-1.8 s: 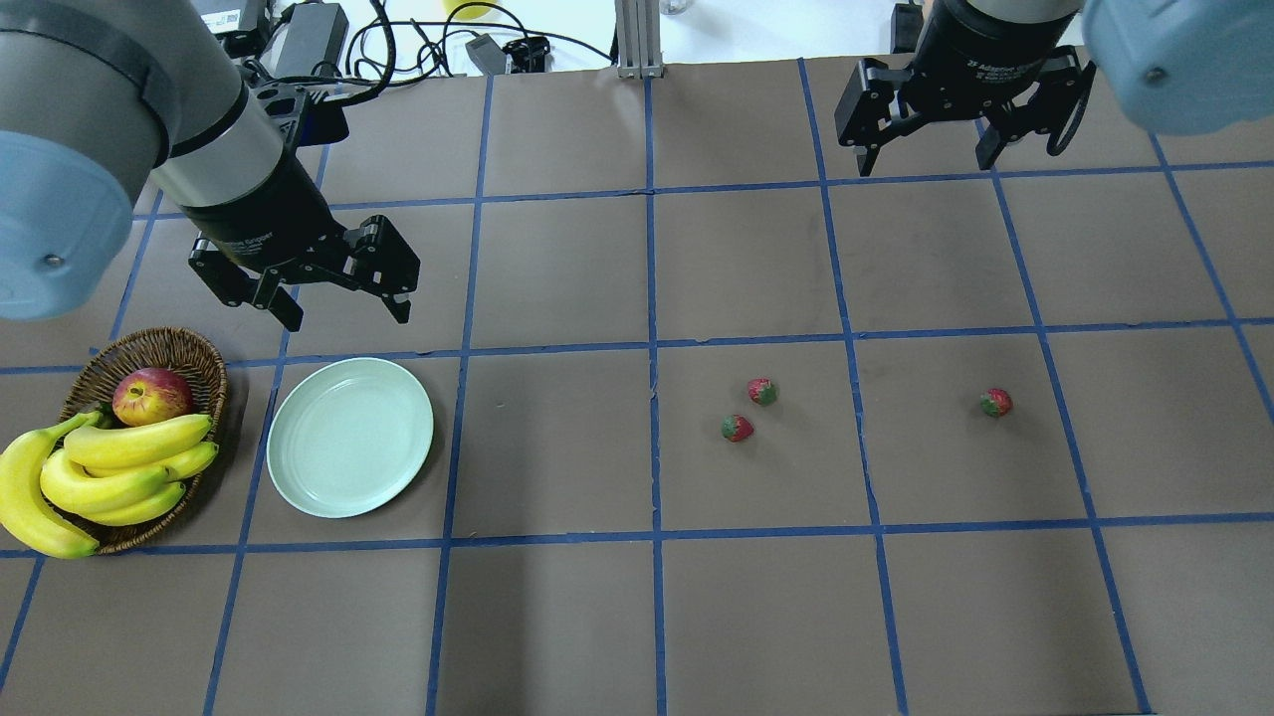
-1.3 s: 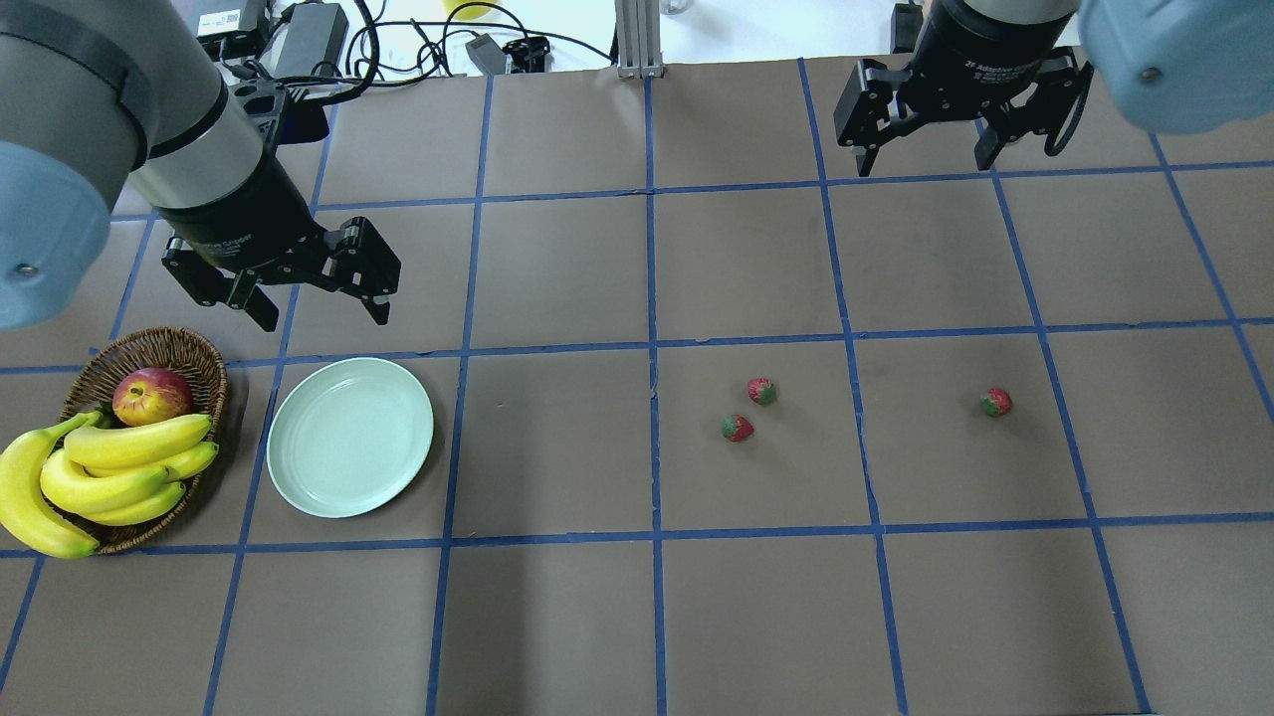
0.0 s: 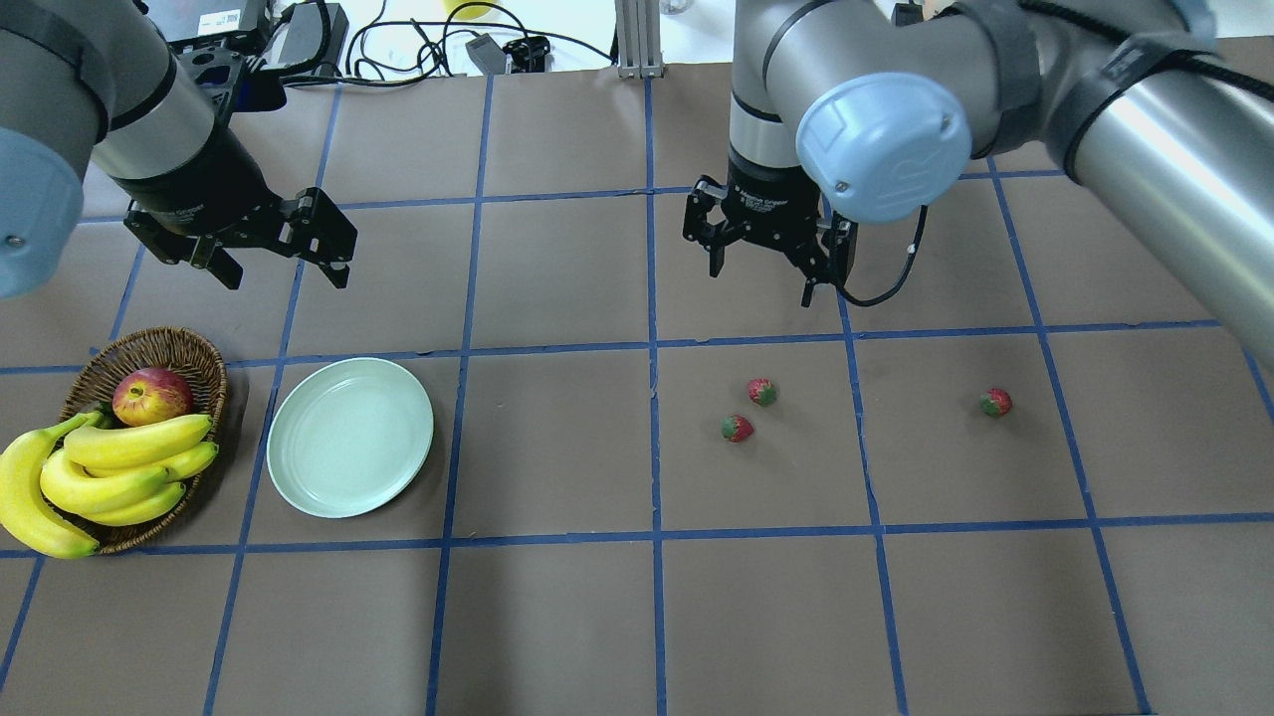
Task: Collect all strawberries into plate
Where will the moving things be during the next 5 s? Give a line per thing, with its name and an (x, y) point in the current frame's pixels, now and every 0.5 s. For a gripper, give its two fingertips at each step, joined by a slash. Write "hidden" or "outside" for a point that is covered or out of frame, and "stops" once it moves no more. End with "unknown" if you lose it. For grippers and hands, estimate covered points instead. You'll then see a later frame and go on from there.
red strawberry: (736, 428) (736, 428) (737, 428) (742, 427) (708, 414) (612, 404) (511, 414) (508, 428) stops
robot's right gripper: (724, 271)/(807, 298) (713, 361)/(779, 398) (720, 409)/(777, 443) (735, 424)/(757, 437) (699, 396)/(720, 410) (584, 397)/(605, 412) (501, 406)/(519, 421) (494, 403)/(542, 441) (575, 348)/(637, 388) (689, 328)/(762, 344) (729, 378)/(801, 381)

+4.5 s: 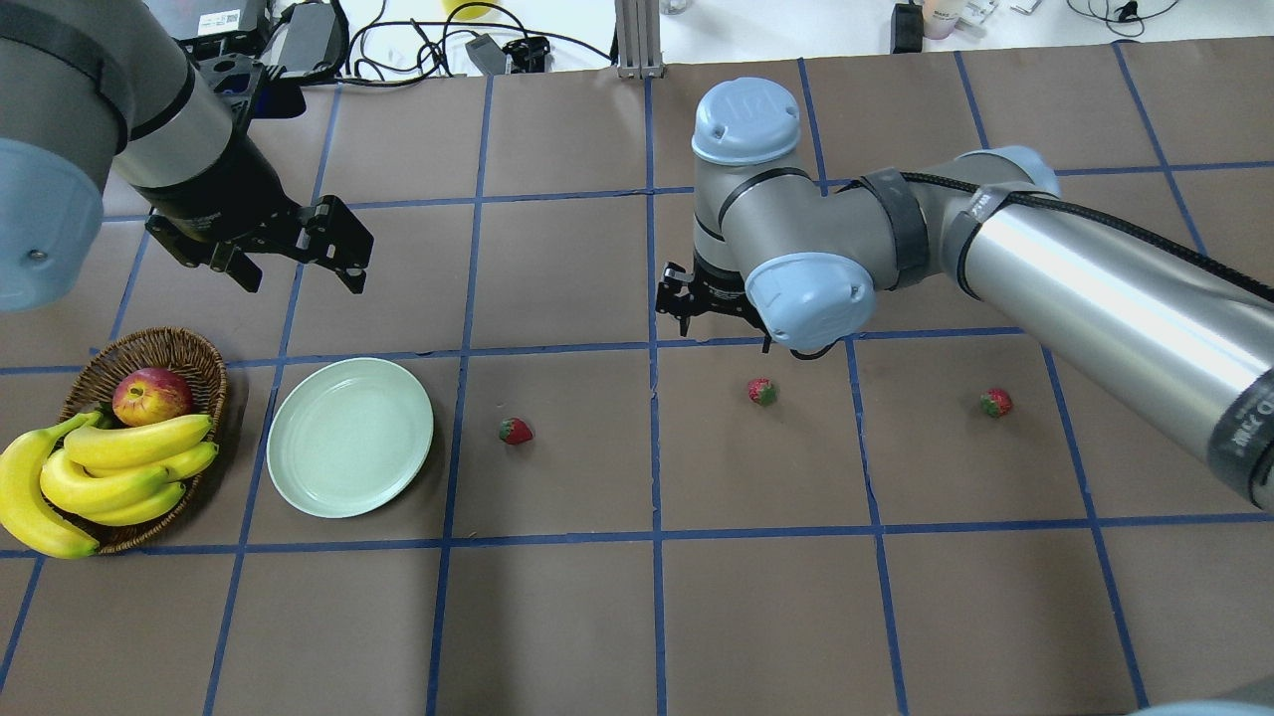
red strawberry: (760, 392) (760, 392) (761, 390) (744, 383) (652, 381) (582, 403) (562, 406) stops
robot's right gripper: (688, 327)/(761, 344) (729, 377)/(801, 381) (737, 390)/(791, 394) (742, 381)/(768, 384) (634, 374)/(656, 387) (567, 400)/(588, 414) (552, 390)/(594, 414) (623, 348)/(694, 369) (786, 318)/(864, 329) (876, 327)/(959, 332) (946, 362)/(1026, 363)

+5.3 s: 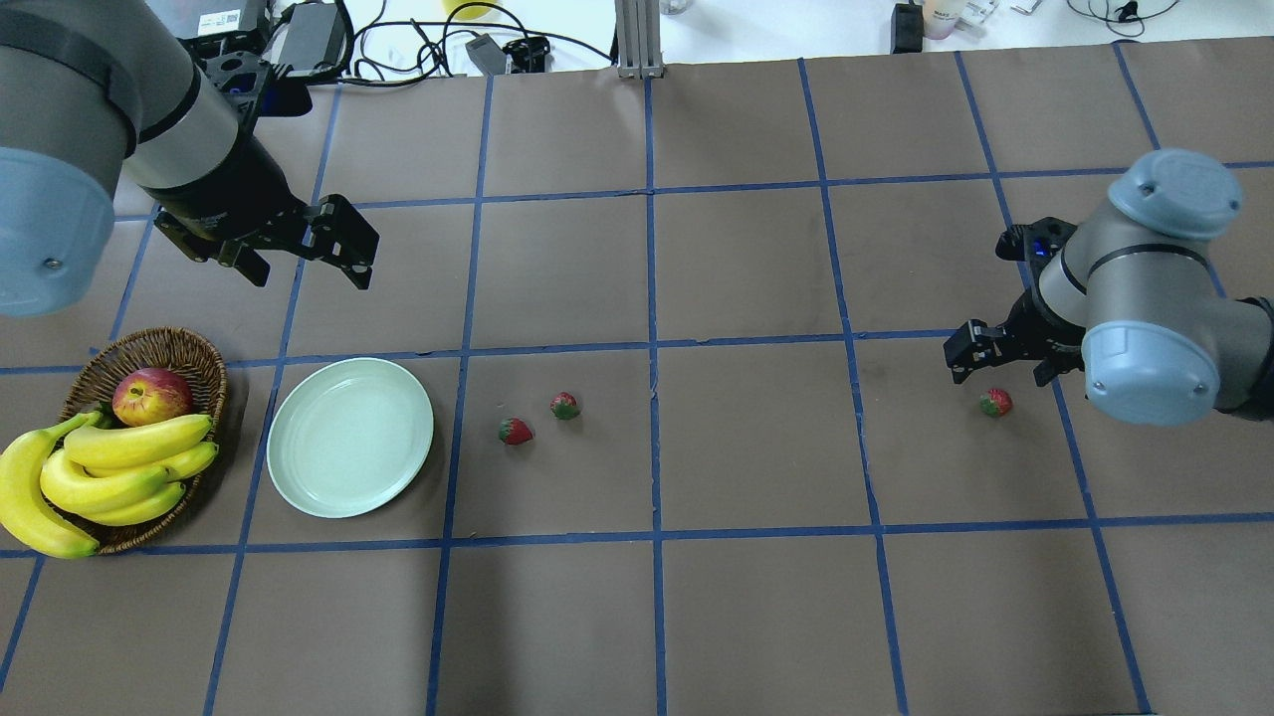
red strawberry: (995, 402) (994, 402) (989, 402) (975, 390) (892, 368) (769, 359) (636, 364) (612, 380) stops
robot's left gripper: (269, 279)/(363, 280) (272, 288)/(365, 290) (273, 291)/(366, 293) (273, 291)/(366, 293) (273, 292)/(366, 293) (273, 292)/(366, 293) (272, 291)/(365, 293) (275, 295)/(368, 296) (275, 299)/(368, 299) (313, 310)/(405, 307) (397, 370)/(481, 355)
robot's right gripper: (967, 384)/(1040, 388) (970, 404)/(1031, 409) (967, 402)/(999, 406) (968, 392)/(995, 396) (868, 367)/(894, 374) (698, 348)/(722, 360) (607, 369)/(630, 381) (592, 372)/(633, 394) (642, 323)/(710, 349) (811, 256)/(890, 277) (861, 172)/(958, 188)

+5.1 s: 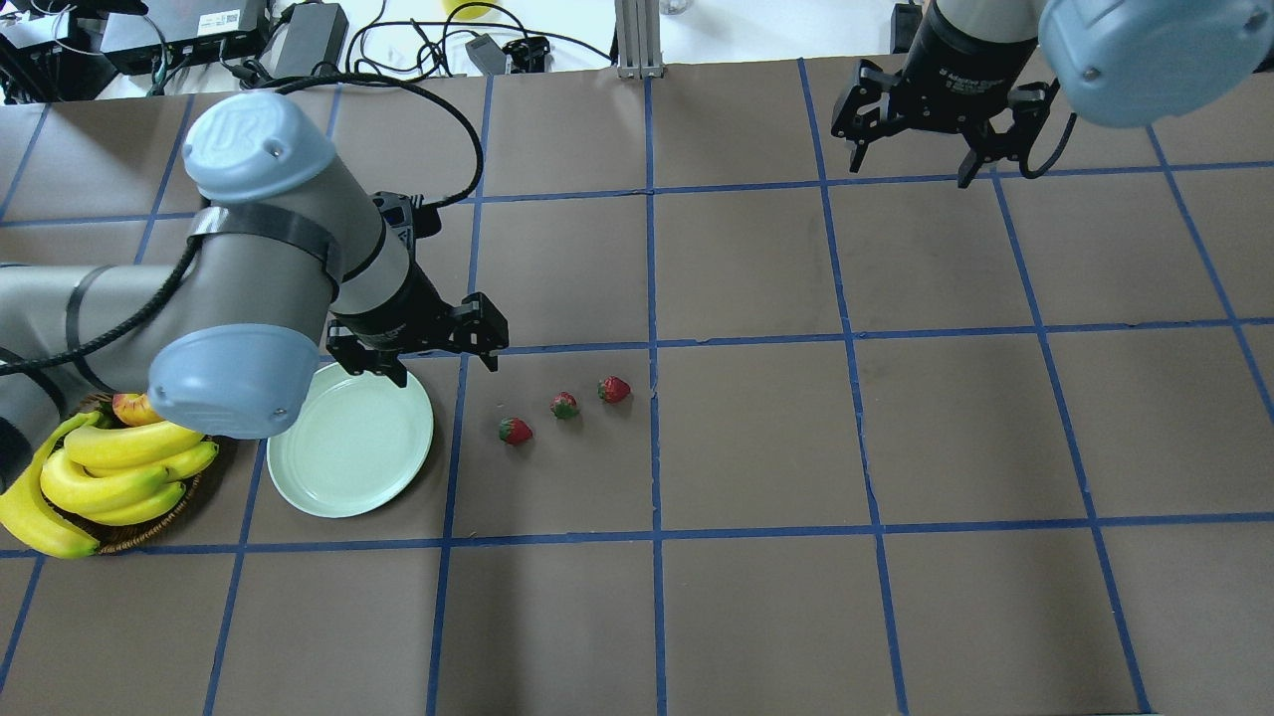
red strawberry: (514, 430) (514, 430) (514, 430) (515, 430) (517, 430) (476, 396) (397, 341) (345, 375) (305, 417) (316, 452) (316, 452)
robot's left gripper: (404, 376)/(487, 361) (435, 429)/(512, 408) (455, 443)/(527, 422) (472, 440)/(534, 421) (498, 439)/(530, 429) (494, 405)/(518, 397) (382, 348)/(408, 342) (321, 401)/(347, 396) (295, 411)/(354, 399) (321, 386)/(393, 368) (420, 371)/(493, 349)
robot's right gripper: (860, 164)/(958, 180) (855, 137)/(963, 148) (843, 143)/(952, 149) (840, 119)/(953, 124) stops

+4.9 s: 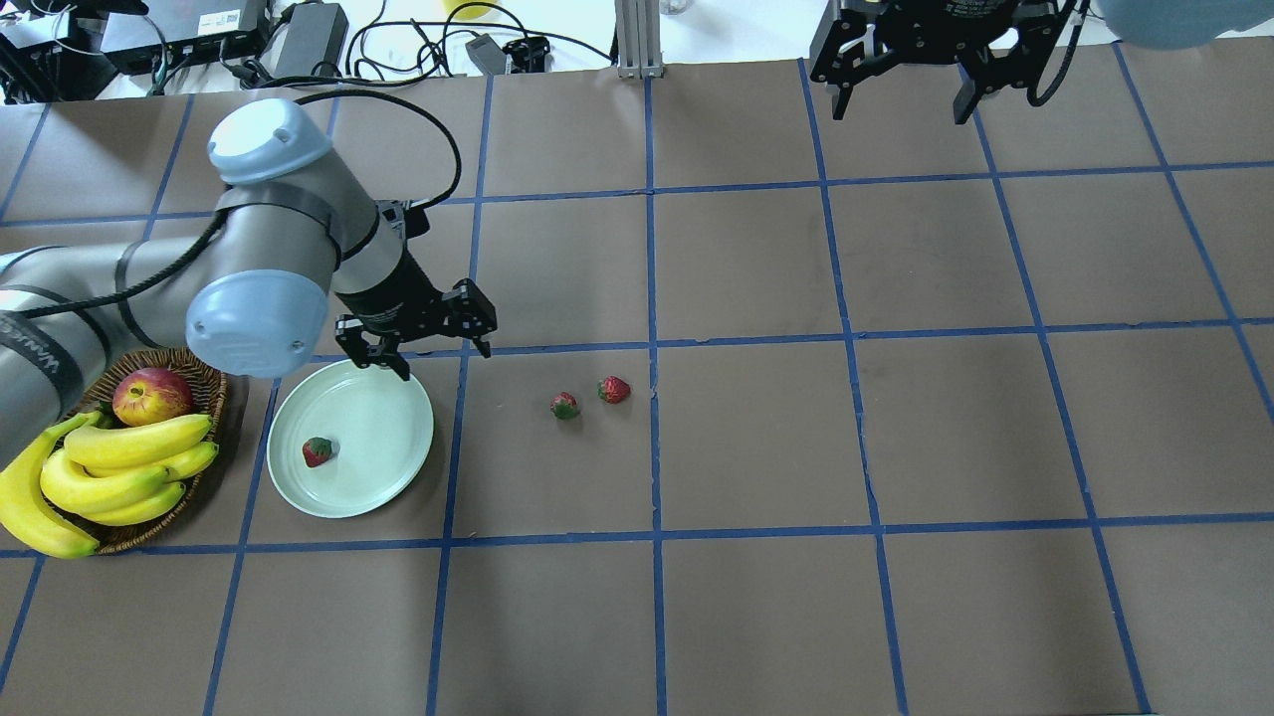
red strawberry: (565, 406) (565, 406) (565, 406) (565, 406) (561, 402) hidden hidden hidden hidden hidden (336, 420)
robot's left gripper: (400, 375)/(474, 353) (477, 377)/(549, 358) (502, 400)/(572, 384) (516, 413)/(582, 400) (538, 419)/(578, 410) (530, 374)/(553, 369) (396, 344)/(420, 340) (318, 387)/(345, 384) (302, 378)/(373, 370) (397, 348)/(472, 344) (496, 341)/(572, 338)

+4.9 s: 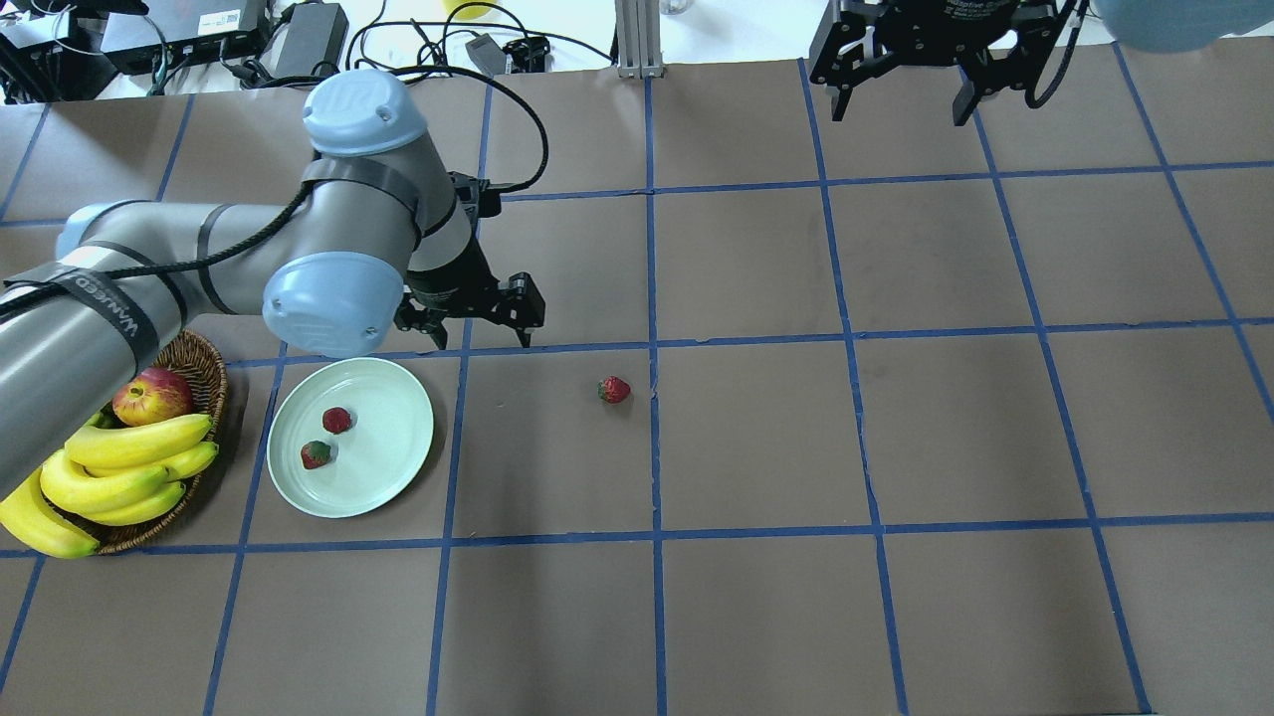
red strawberry: (613, 390) (613, 390) (608, 386) (592, 375) (575, 364) (510, 354) (423, 362) (379, 393) (364, 382) (374, 384) (379, 384)
robot's left gripper: (485, 339)/(561, 337) (538, 351)/(611, 348) (559, 378)/(628, 376) (572, 390)/(635, 390) (592, 380)/(617, 380) (493, 349)/(518, 349) (383, 364)/(407, 366) (343, 385)/(378, 387) (310, 352)/(376, 357) (250, 280)/(332, 282) (256, 253)/(351, 257)

